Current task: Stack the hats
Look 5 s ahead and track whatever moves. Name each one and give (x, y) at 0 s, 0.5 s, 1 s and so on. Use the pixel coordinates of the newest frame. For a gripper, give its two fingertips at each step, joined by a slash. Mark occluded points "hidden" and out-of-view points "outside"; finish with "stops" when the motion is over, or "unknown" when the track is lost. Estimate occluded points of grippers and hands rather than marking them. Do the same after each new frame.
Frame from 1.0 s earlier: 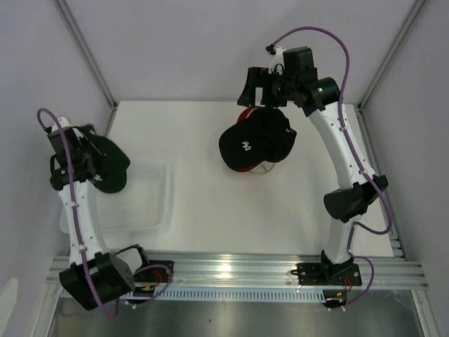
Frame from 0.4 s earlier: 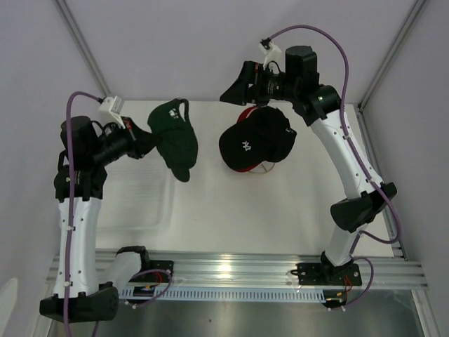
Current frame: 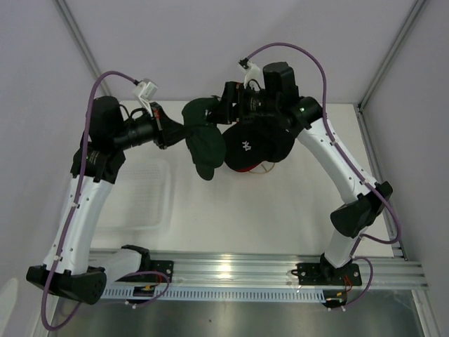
dark green baseball cap: (203, 137) (207, 140) (208, 140) (240, 128) (254, 128) (263, 130) (270, 131) (271, 131) (271, 131) (271, 130) (274, 128)
robot's left gripper: (193, 131)/(193, 131) (198, 133)/(198, 133) (198, 134)/(198, 134) (215, 124)/(215, 124) (242, 121)/(242, 121) (251, 128)/(251, 128) (234, 133)/(251, 138) (229, 135)/(242, 131) (237, 141)/(246, 135) (241, 145)/(250, 139) (253, 139)/(253, 139)
robot's right gripper: (208, 119)/(223, 118) (218, 115)/(234, 113) (228, 106)/(228, 106) (273, 115)/(274, 115) (298, 115)/(300, 115) (303, 117)/(305, 118) (309, 117)/(311, 118) (297, 117)/(302, 117) (293, 119)/(298, 119) stops

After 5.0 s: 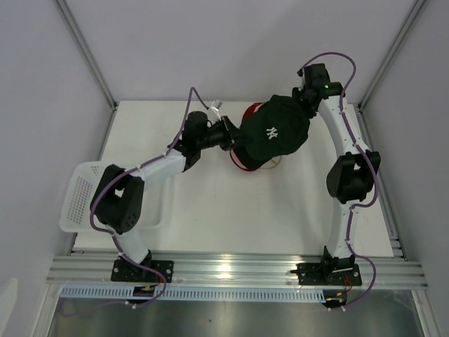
dark green baseball cap: (274, 128) (272, 128) (268, 128) (265, 128) stops
robot's left gripper: (252, 140)/(253, 140) (251, 140)/(251, 140) (249, 143)/(249, 143) (246, 142)/(246, 142) (242, 148)/(244, 145) (218, 151)/(230, 140) (178, 122)/(202, 123) (150, 157)/(173, 151) (150, 158)/(173, 153) (151, 159)/(174, 155) (151, 161)/(173, 157)
robot's right gripper: (291, 119)/(297, 119) (289, 119)/(296, 119) (287, 118)/(299, 119) (288, 112)/(310, 115) (306, 98)/(331, 104) (301, 94)/(325, 99) (308, 100)/(334, 105) (316, 119)/(342, 126) (313, 120)/(337, 127) stops

